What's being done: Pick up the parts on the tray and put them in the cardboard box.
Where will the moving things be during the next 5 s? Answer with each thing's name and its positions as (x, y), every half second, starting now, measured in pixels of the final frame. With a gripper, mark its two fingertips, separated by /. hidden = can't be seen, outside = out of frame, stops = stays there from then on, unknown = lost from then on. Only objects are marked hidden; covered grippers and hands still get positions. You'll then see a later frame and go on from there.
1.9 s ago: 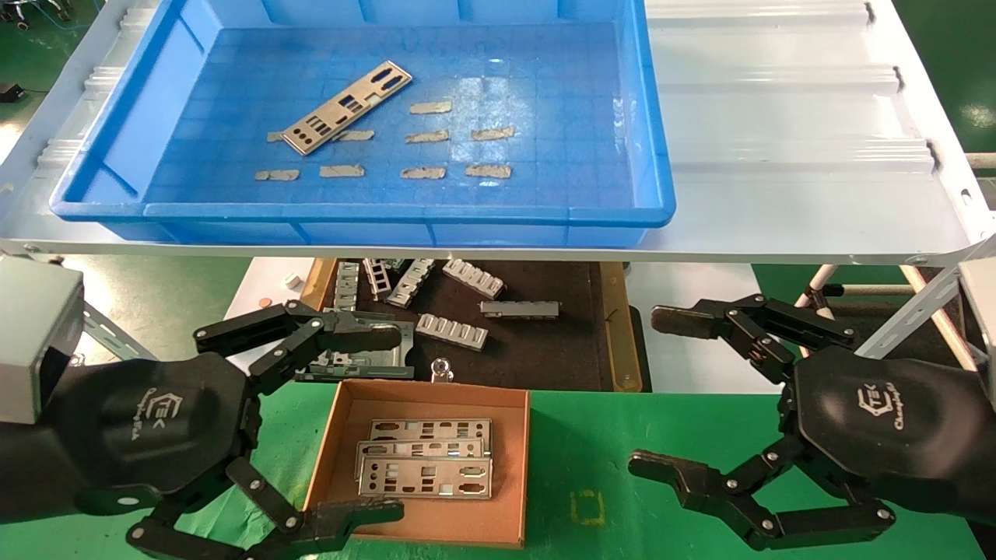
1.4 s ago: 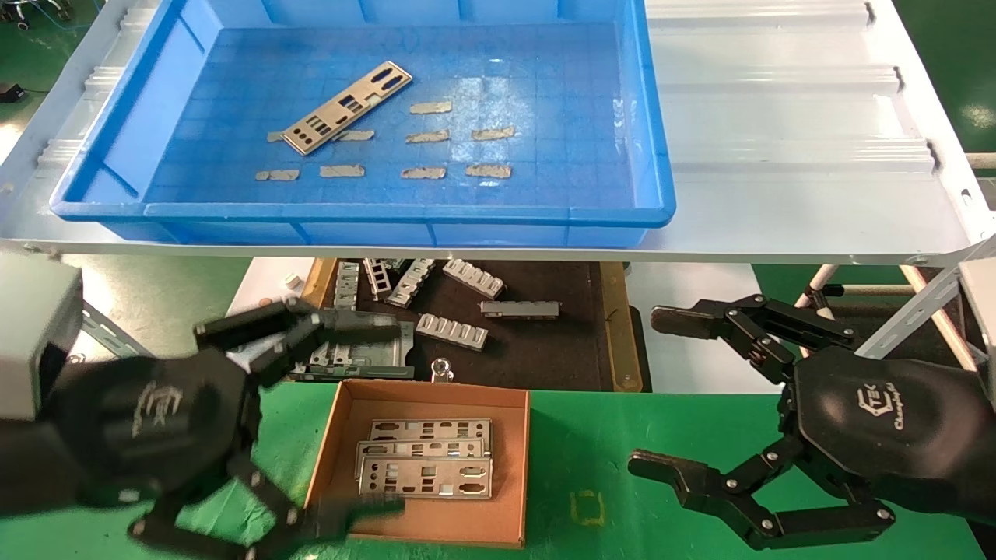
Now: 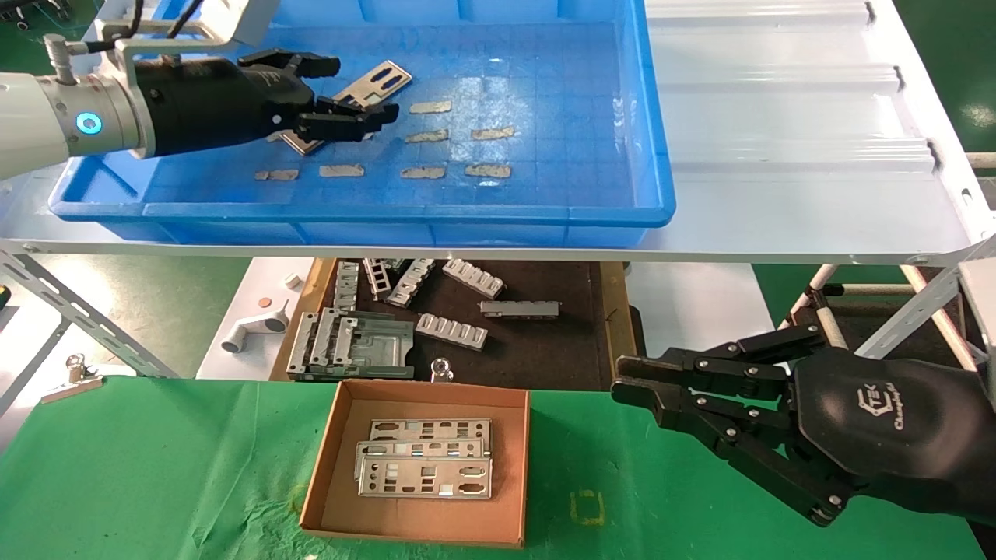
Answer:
metal I/O shield plate: (347, 107) (347, 108) (347, 109) (347, 109) (341, 104) (349, 47) (362, 189) (372, 390) (423, 436) (431, 443) (428, 451)
left gripper: (338, 65)/(397, 112) (342, 70)/(392, 108) (346, 75)/(387, 105) (352, 79)/(381, 100) (346, 75)/(375, 95) (355, 8)/(383, 36) (384, 151)/(393, 211) (409, 356)/(401, 429) (450, 412)/(445, 457) (464, 423)/(458, 464) (453, 416)/(446, 471)

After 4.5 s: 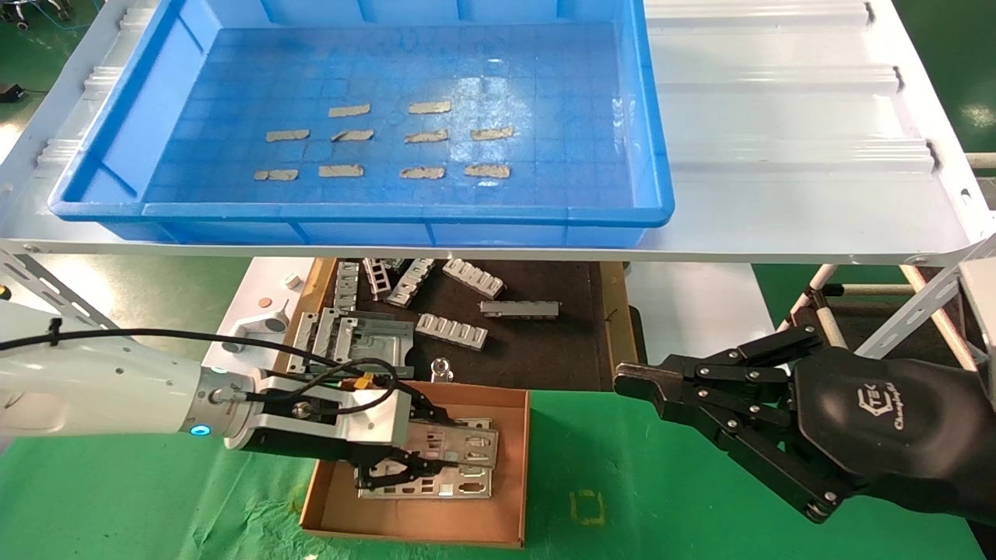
left gripper: (464, 423)/(458, 464) (453, 416)/(446, 471) (453, 398)/(439, 482) (450, 371)/(445, 477) (440, 344)/(459, 460) (417, 330)/(430, 476) (394, 341)/(394, 526) (398, 338)/(400, 513) stops
right gripper: (618, 373)/(615, 384) (618, 373)/(615, 384) (617, 370)/(614, 388) (624, 353)/(615, 409) (637, 330)/(618, 439) (650, 319)/(629, 459) stops

